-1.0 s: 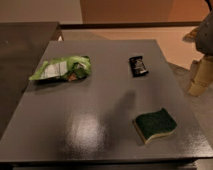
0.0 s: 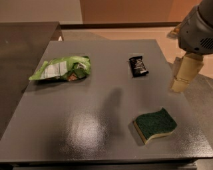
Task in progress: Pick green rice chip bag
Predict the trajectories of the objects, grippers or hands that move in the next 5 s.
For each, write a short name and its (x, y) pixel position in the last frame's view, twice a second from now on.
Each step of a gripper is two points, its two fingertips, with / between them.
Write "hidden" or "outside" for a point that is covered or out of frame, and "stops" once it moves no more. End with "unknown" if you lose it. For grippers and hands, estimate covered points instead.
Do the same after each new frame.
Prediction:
green rice chip bag: (63, 69) (63, 69) (63, 69) (63, 69) (63, 69) (63, 69) (63, 69) (62, 69) (62, 69) (61, 62) (62, 54)
robot gripper: (174, 91)/(168, 36) (143, 86)/(143, 34) (116, 83)/(123, 34) (100, 84)/(107, 41) (86, 86)/(95, 47) (79, 85)/(87, 49) (72, 85)/(80, 50) (68, 82)/(74, 55) (70, 77)/(73, 65) (70, 68)/(73, 58) (73, 58)/(75, 49)

